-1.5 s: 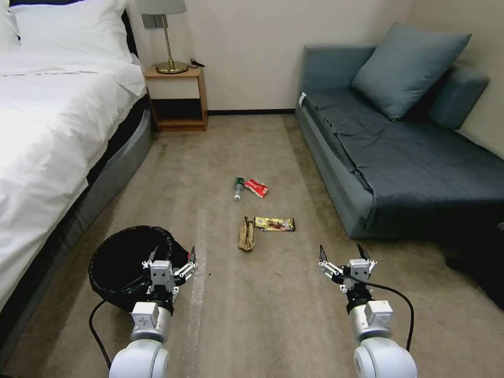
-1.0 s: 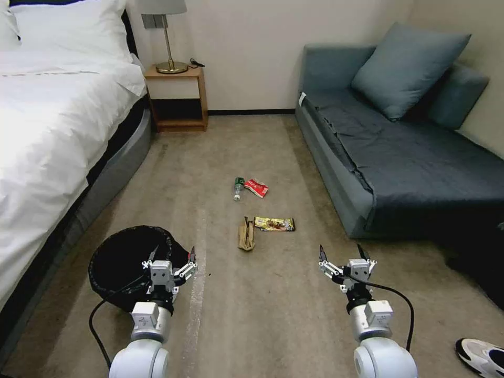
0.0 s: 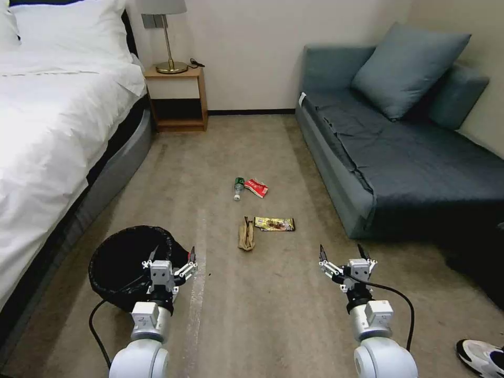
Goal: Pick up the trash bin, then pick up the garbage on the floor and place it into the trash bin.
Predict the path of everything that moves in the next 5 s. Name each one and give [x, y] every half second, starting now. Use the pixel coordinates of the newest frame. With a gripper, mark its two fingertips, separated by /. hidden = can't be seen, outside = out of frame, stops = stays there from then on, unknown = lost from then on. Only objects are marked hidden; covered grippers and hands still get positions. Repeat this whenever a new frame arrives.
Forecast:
trash bin with black liner: [139, 271] [139, 271] [139, 271] [139, 271] [139, 271] [139, 271] [139, 271] [139, 271] [136, 260] [133, 253] [131, 254]
robot's left gripper: [158, 249]/[194, 251] [150, 229]/[192, 225] [117, 237]/[160, 232] [57, 258]/[102, 244] [62, 271]/[100, 255] [74, 282]/[107, 265] [89, 280]/[107, 270] [99, 277]/[101, 276] [93, 261]/[94, 260] [81, 258]/[81, 257] [84, 262]/[85, 262]
robot's right gripper: [358, 247]/[322, 248] [409, 219]/[363, 213] [409, 222]/[363, 215] [408, 220]/[362, 213] [405, 216]/[360, 210] [406, 215]/[361, 209] [406, 215]/[362, 208] [407, 215]/[362, 208] [410, 208]/[366, 201] [390, 213]/[348, 209] [380, 216]/[337, 216]

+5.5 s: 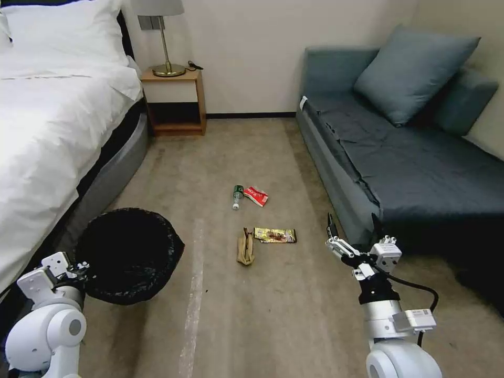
trash bin with black liner: [129, 256] [127, 256] [127, 255] [130, 256] [133, 257] [135, 259] [134, 260] [133, 260] [133, 260] [135, 261] [145, 263]
brown paper bag: [246, 247] [245, 270] [245, 289] [245, 299] [244, 309] [244, 315] [244, 315] [244, 315] [250, 298] [258, 277] [209, 232]
yellow snack wrapper: [275, 235] [277, 255] [279, 272] [279, 280] [280, 288] [280, 293] [280, 293] [280, 293] [280, 293] [280, 293] hidden
red and white package: [256, 196] [256, 209] [257, 221] [257, 227] [257, 233] stops
clear plastic bottle with green label: [237, 196] [236, 210] [235, 222] [235, 228] [234, 234] [234, 237] [234, 237] [234, 237] [234, 237] [234, 237] hidden
robot's left gripper: [82, 262]/[83, 262] [80, 262]/[81, 261] [80, 262]/[81, 262] [83, 262]/[84, 261] [92, 260]/[93, 260] [92, 264]/[93, 263] [92, 266]/[92, 266] [90, 265]/[90, 265] [88, 266]/[89, 266] [89, 266]/[90, 265] [104, 267]/[105, 267]
robot's right gripper: [372, 217]/[330, 217] [368, 217]/[327, 218] [365, 218]/[324, 219] [357, 216]/[317, 218] [295, 267]/[265, 264] [280, 304]/[253, 309] [265, 312]/[238, 319] [259, 314]/[239, 319] [251, 316]/[245, 317] [261, 295]/[261, 295] [224, 223]/[223, 223]

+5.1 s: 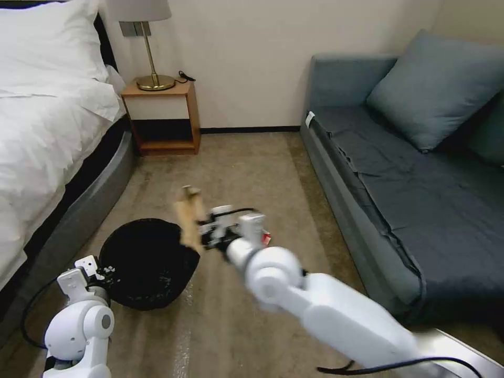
brown paper bag: [191, 220] [162, 253] [160, 277] stops
robot's left gripper: [106, 267]/[107, 267] [104, 268]/[105, 268] [103, 267]/[104, 267] [101, 268]/[102, 267] stops
robot's right gripper: [201, 222]/[201, 222] [169, 257]/[166, 258] [181, 231]/[158, 240] [232, 203]/[211, 222] [257, 244]/[255, 270] [274, 262]/[275, 288] [274, 273]/[275, 298] [272, 281]/[273, 302] [275, 283]/[276, 303] [275, 292]/[276, 299] [275, 291]/[275, 291]

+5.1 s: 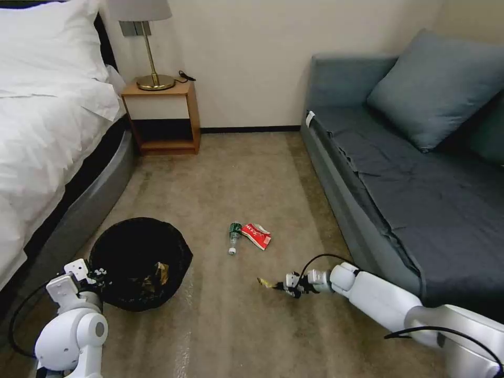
trash bin with black liner: [140, 264] [144, 264] [147, 265] [146, 264] [145, 262] [143, 260] [141, 258] [140, 258] [139, 257] [136, 256] [134, 255]
brown paper bag: [156, 278] [159, 278] [162, 279] [161, 278] [161, 276] [159, 273] [158, 272] [157, 271] [156, 270] [154, 269] [152, 268]
yellow snack wrapper: [280, 287] [194, 258] [127, 239] [139, 247] [147, 246] [146, 244] [146, 243] [146, 243] [145, 242] stops
red and white package: [257, 236] [257, 236] [257, 236] [257, 236] [257, 236] [257, 236] [257, 236] [256, 238] [256, 248] [257, 269] [257, 290]
clear plastic bottle with green label: [234, 237] [234, 237] [234, 237] [234, 237] [234, 237] [234, 237] [234, 237] [234, 238] [233, 249] [231, 271] [230, 293]
robot's left gripper: [97, 268]/[98, 268] [104, 268]/[104, 268] [106, 268]/[107, 268] [105, 268]/[105, 268] [102, 266]/[103, 266] [100, 263]/[101, 262] [96, 263]/[97, 262] [97, 262]/[98, 261] [94, 261]/[95, 261] [90, 260]/[91, 259] [88, 260]/[89, 260]
robot's right gripper: [273, 284]/[273, 284] [184, 210]/[184, 210] [123, 250]/[123, 250] [139, 244]/[133, 253] [156, 203]/[135, 226] [316, 138]/[278, 148] [367, 215]/[323, 217] [348, 227]/[306, 230] [345, 225]/[304, 228] [342, 224]/[301, 228] [340, 224]/[300, 229]

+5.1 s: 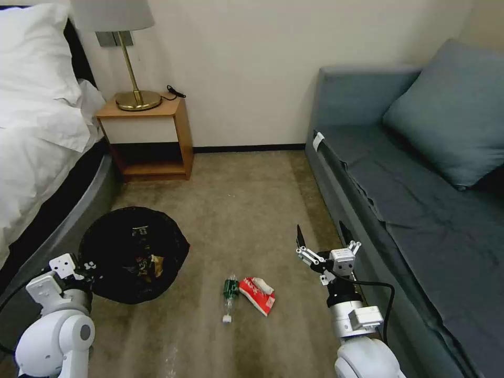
trash bin with black liner: [133, 254] [134, 255] [136, 256] [137, 259] [136, 260] [136, 260] [136, 260] [136, 260] [138, 260] [144, 261] [145, 260]
brown paper bag: [151, 268] [152, 268] [153, 270] [154, 273] [153, 274] [153, 274] [153, 274] [153, 273] [155, 273] [160, 274] [161, 273]
yellow snack wrapper: [141, 241] [142, 242] [144, 244] [144, 247] [144, 248] [144, 248] [144, 248] [144, 247] [146, 247] [151, 248] [152, 246]
red and white package: [257, 295] [259, 306] [259, 306] [259, 306] [259, 306] [259, 306] [261, 304] [263, 299] [251, 265] [190, 198] [144, 243]
clear plastic bottle with green label: [230, 298] [230, 310] stops
robot's left gripper: [88, 260]/[89, 260] [88, 260]/[89, 260] [91, 261]/[92, 260] [93, 265]/[94, 265] [93, 266]/[94, 265] [93, 265]/[94, 265] [92, 266]/[93, 265] [94, 265]/[95, 264] [94, 264]/[95, 264] [102, 265]/[102, 264] [103, 264]/[104, 263]
robot's right gripper: [340, 224]/[300, 229] [334, 220]/[295, 227] [289, 254]/[262, 265] [278, 284]/[256, 301] [280, 292]/[262, 309] [283, 290]/[266, 307] [280, 292]/[270, 302] [276, 295]/[275, 295] [269, 273]/[269, 273] [208, 200]/[207, 200] [165, 241]/[164, 241]

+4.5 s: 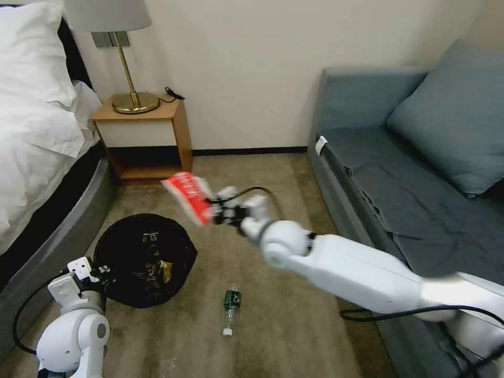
red and white package: [190, 198] [144, 243] [154, 267] [151, 270] [148, 272] [146, 274] stops
robot's right gripper: [208, 200]/[207, 200] [165, 241]/[164, 241] [165, 234]/[149, 247] [194, 196]/[164, 215] [233, 245]/[207, 263] [242, 283]/[219, 303] [245, 290]/[223, 309] [250, 290]/[229, 308] [248, 287]/[228, 306] [252, 290]/[232, 309] [248, 298]/[235, 311]

